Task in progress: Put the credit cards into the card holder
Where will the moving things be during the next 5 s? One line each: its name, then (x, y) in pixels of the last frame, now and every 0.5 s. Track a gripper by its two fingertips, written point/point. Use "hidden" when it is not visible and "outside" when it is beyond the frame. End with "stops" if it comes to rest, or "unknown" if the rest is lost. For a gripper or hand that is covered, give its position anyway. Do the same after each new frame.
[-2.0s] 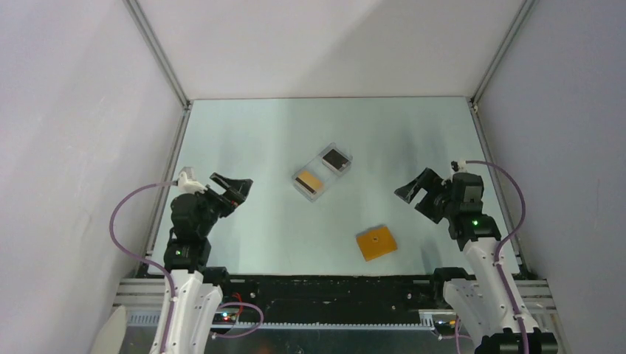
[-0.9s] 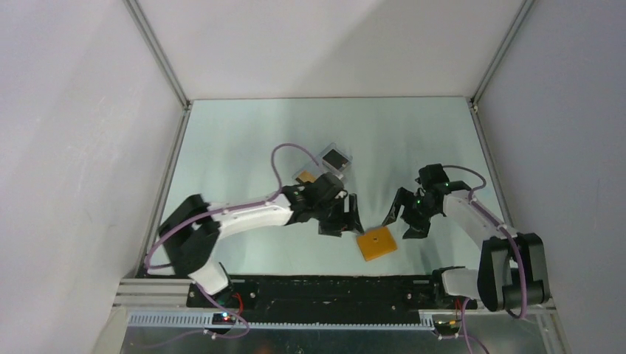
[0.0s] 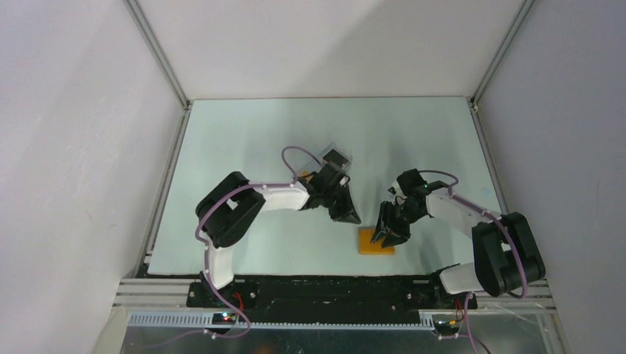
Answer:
orange card holder: (377, 241) (377, 241) (376, 239) (374, 230) (372, 222) (369, 217) stops
robot's left gripper: (360, 222)/(360, 222) (337, 223)/(352, 222) (349, 238)/(358, 237) (365, 223)/(366, 222) (345, 198)/(363, 201) (330, 221)/(345, 219) (343, 221)/(351, 217) (343, 215)/(351, 212) stops
robot's right gripper: (371, 242)/(381, 246) (386, 218)/(401, 226) (381, 233)/(392, 238) (376, 245)/(384, 248) (367, 237)/(379, 241) (380, 213)/(392, 218) (371, 228)/(381, 229) (369, 218)/(381, 218) (365, 217)/(380, 215) (364, 220)/(375, 217) (365, 218)/(381, 214)

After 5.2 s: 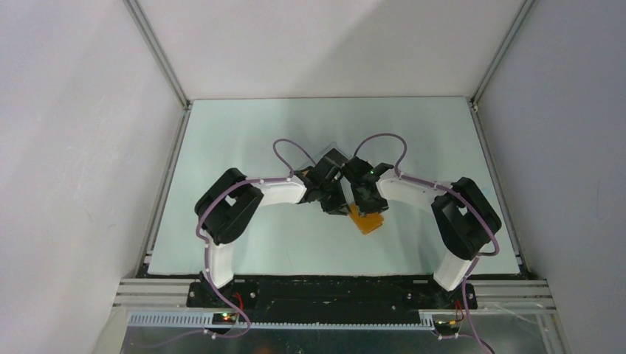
robot's right gripper: (368, 214)/(379, 211) (369, 212)/(375, 210) (371, 210)/(375, 209) (385, 202)/(389, 202) (374, 198)/(381, 197) (368, 209)/(379, 208) (367, 210)/(378, 208) (367, 208)/(381, 205) (374, 200)/(383, 197) (380, 198)/(391, 197) (369, 207)/(375, 213)

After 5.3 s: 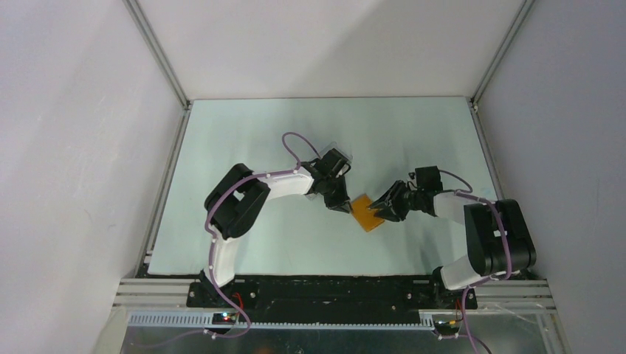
orange card holder: (368, 212) (368, 212) (365, 208) (363, 202) (365, 203) (365, 204) (366, 205) (367, 205) (365, 205) (353, 204) (343, 217)
robot's left gripper: (350, 212)/(350, 212) (350, 212)/(350, 212) (349, 212)/(349, 212) (349, 213)/(349, 213) (349, 213)/(349, 213) (349, 212)/(349, 212) (349, 211)/(349, 211) (348, 211)/(348, 211) (347, 211)/(347, 211) (317, 212)/(333, 213) (296, 197)/(314, 194)
robot's right gripper: (369, 207)/(374, 214) (368, 204)/(372, 211) (367, 202)/(368, 204) (363, 192)/(363, 192) (364, 195)/(364, 195) (368, 183)/(376, 194) (371, 186)/(380, 196) (375, 196)/(385, 206) (374, 201)/(378, 205) (366, 200)/(366, 200) (355, 209)/(355, 209)

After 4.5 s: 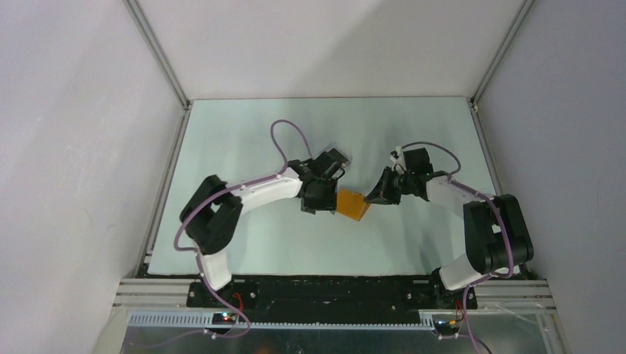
orange card holder: (352, 204) (342, 218) (339, 228) (350, 217) (351, 217) (350, 219) (351, 218) (347, 225) (342, 233) (339, 240) (339, 240)
robot's left gripper: (316, 212)/(333, 212) (292, 195)/(311, 192) (272, 197)/(290, 190) (309, 198)/(313, 197) (341, 204)/(341, 204) (354, 205)/(354, 205) (341, 196)/(341, 196) (299, 177)/(305, 175) (289, 190)/(298, 187) (291, 202)/(305, 199) (310, 220)/(324, 216)
robot's right gripper: (365, 200)/(365, 200) (354, 211)/(354, 211) (350, 224)/(350, 224) (362, 210)/(362, 210) (364, 210)/(364, 210) (364, 213)/(364, 213) (362, 213)/(362, 213) (357, 226)/(357, 226) (348, 240)/(348, 240) (343, 242)/(351, 232) (355, 219)/(370, 216)

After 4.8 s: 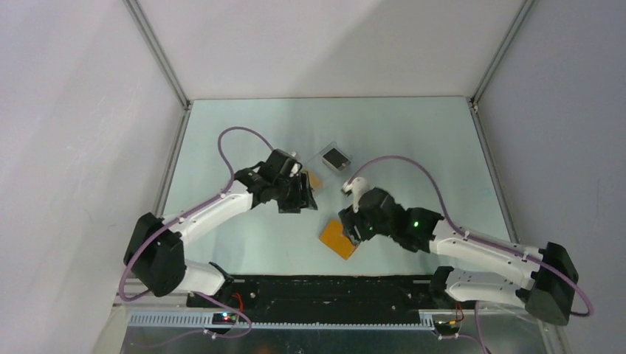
orange card holder: (339, 240) (339, 240) (339, 239) (342, 231) (353, 203) (338, 228) (337, 236) (335, 237) (333, 235) stops
robot's left gripper: (301, 210)/(316, 207) (307, 226)/(322, 222) (308, 221)/(322, 216) (300, 199)/(313, 194) (289, 197)/(302, 192) (279, 201)/(294, 194) (272, 205)/(286, 196) (274, 211)/(286, 202) (280, 217)/(290, 210) (284, 215)/(297, 209) (321, 220)/(344, 217)
robot's right gripper: (344, 232)/(359, 221) (352, 232)/(362, 231) (347, 238)/(357, 237) (346, 233)/(346, 233) (355, 204)/(355, 204) (335, 236)/(338, 231) (317, 253)/(333, 240) (306, 263)/(324, 257) (301, 254)/(322, 249) (326, 219)/(347, 217) (355, 217)/(368, 222)

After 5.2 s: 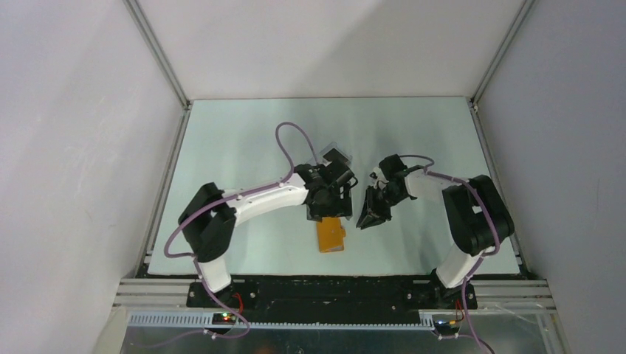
orange card holder: (331, 234) (329, 236) (315, 234) (323, 231) (324, 225) (327, 222) (328, 221) (326, 218) (326, 214) (325, 214) (338, 214)
robot's left gripper: (323, 220)/(347, 218) (315, 231)/(338, 234) (322, 230)/(322, 230) (321, 218)/(321, 218) (319, 211)/(319, 211) (321, 208)/(321, 208) (322, 207)/(322, 207) (322, 204)/(322, 204) (321, 201)/(321, 201) (308, 201)/(331, 198) (299, 199)/(326, 198)
robot's right gripper: (357, 226)/(360, 227) (355, 228)/(356, 229) (351, 231)/(353, 232) (340, 228)/(352, 231) (329, 225)/(345, 227) (333, 224)/(342, 226) (340, 211)/(347, 213) (333, 213)/(341, 216) (340, 218)/(344, 220) (344, 209)/(344, 209) (355, 202)/(355, 202)

